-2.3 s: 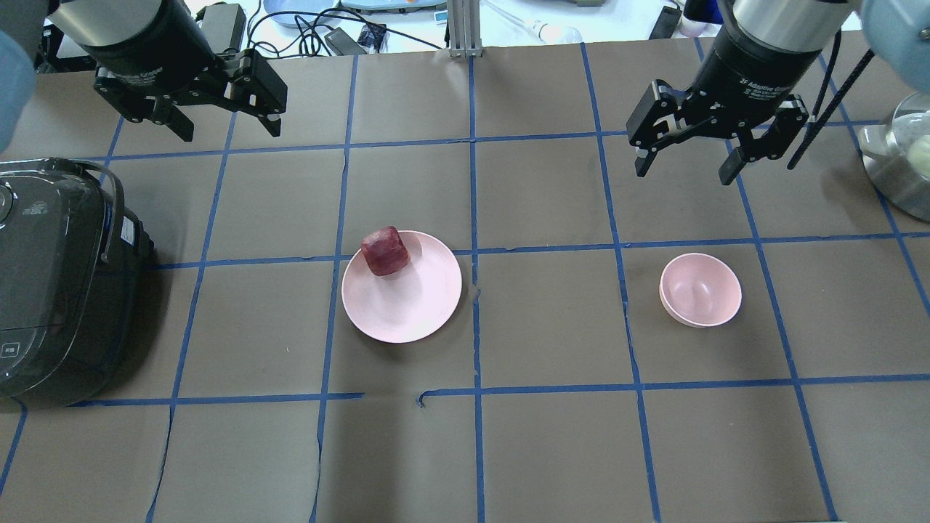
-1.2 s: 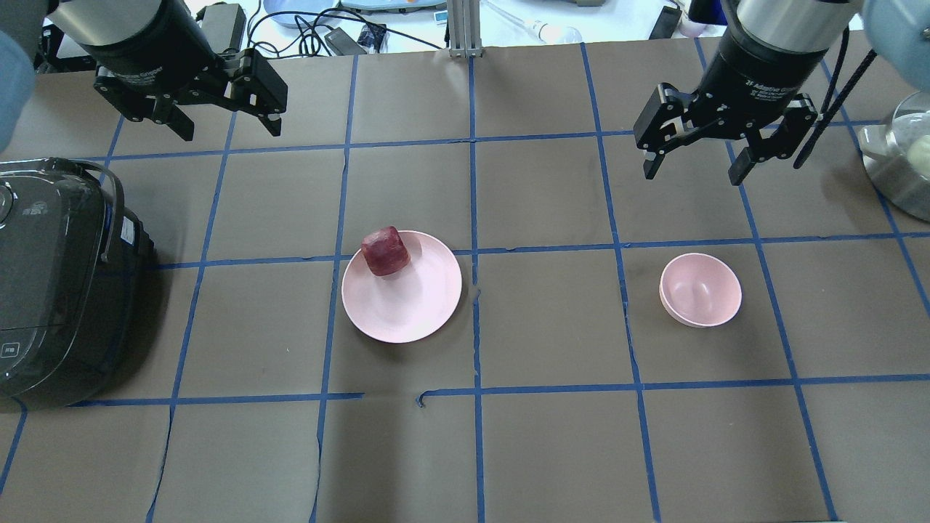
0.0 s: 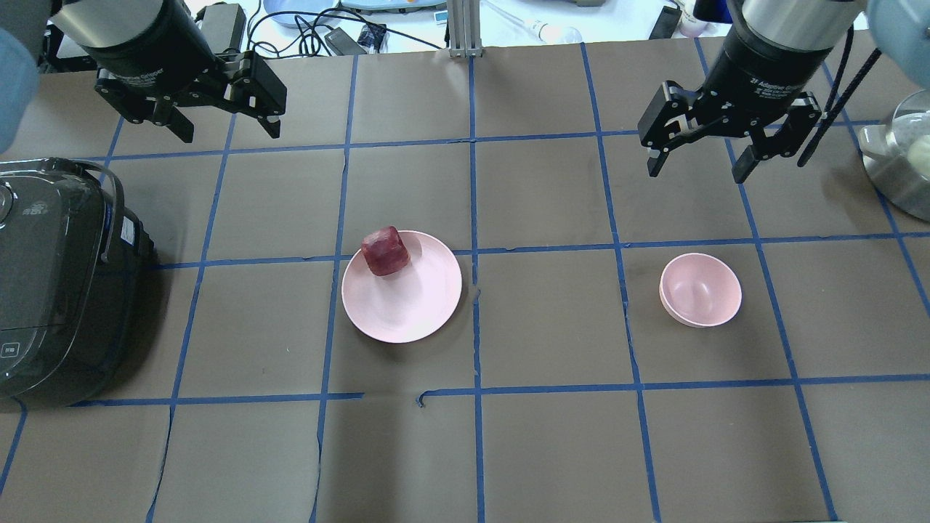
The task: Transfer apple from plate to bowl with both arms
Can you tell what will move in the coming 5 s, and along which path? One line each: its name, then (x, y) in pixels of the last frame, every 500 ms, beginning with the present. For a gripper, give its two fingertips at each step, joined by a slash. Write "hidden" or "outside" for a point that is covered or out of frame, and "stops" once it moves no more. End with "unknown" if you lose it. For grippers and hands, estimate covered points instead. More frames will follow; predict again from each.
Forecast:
red apple: (385, 251) (385, 251) (385, 251) (385, 251) (385, 251) (386, 250) (387, 244) (391, 216) (396, 188) (403, 183) (410, 187)
small pink bowl: (700, 289) (700, 289) (700, 289) (700, 289) (700, 289) (700, 289) (700, 289) (700, 289) (695, 273) (646, 260) (574, 259)
robot's left gripper: (195, 137)/(275, 132) (195, 139)/(275, 133) (221, 160)/(294, 143) (309, 220)/(364, 193) (352, 249)/(400, 224) (362, 255)/(408, 232) (370, 252)/(404, 235) (370, 220)/(406, 203) (373, 191)/(414, 172) (381, 185)/(425, 166) (386, 191)/(429, 171)
robot's right gripper: (654, 171)/(732, 178) (655, 171)/(733, 178) (656, 171)/(733, 177) (716, 159)/(786, 169) (741, 177)/(800, 180) (723, 225)/(775, 226) (697, 285)/(744, 281) (698, 294)/(736, 290) (721, 272)/(723, 272) (668, 246)/(671, 246) (598, 256)/(600, 256)

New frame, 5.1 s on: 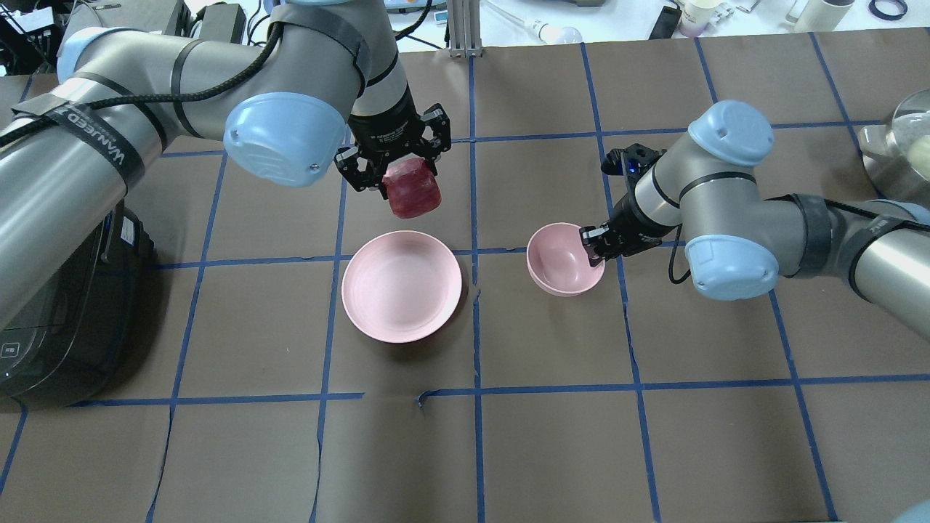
red apple: (411, 187) (424, 197) (448, 211) (505, 235) (549, 256) (554, 269) (555, 278) stops
small pink bowl: (565, 259) (561, 272) (558, 282) stops
robot's left gripper: (387, 192)/(429, 172) (400, 204)/(439, 181) (418, 216)/(453, 189) (490, 234)/(517, 202) (529, 271)/(555, 239) (537, 281)/(561, 251) (538, 289)/(561, 260) (532, 281)/(565, 244) (483, 208)/(532, 170) (359, 136)/(432, 115) (249, 148)/(330, 145)
robot's right gripper: (595, 259)/(597, 259) (588, 276)/(591, 276) (596, 242)/(639, 241) (667, 184)/(728, 183) (698, 163)/(765, 164) (716, 161)/(786, 160) (730, 141)/(805, 139) (733, 135)/(811, 132) (724, 151)/(802, 149) (662, 168)/(736, 168) (646, 185)/(721, 190)

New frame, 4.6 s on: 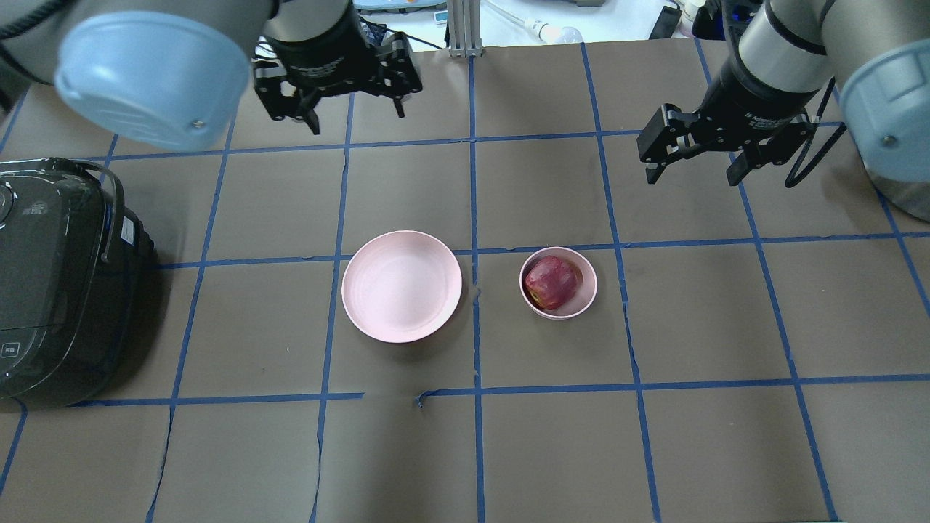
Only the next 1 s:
robot's left gripper: (320, 129)/(396, 113) (238, 158)/(319, 156) (216, 159)/(295, 153)

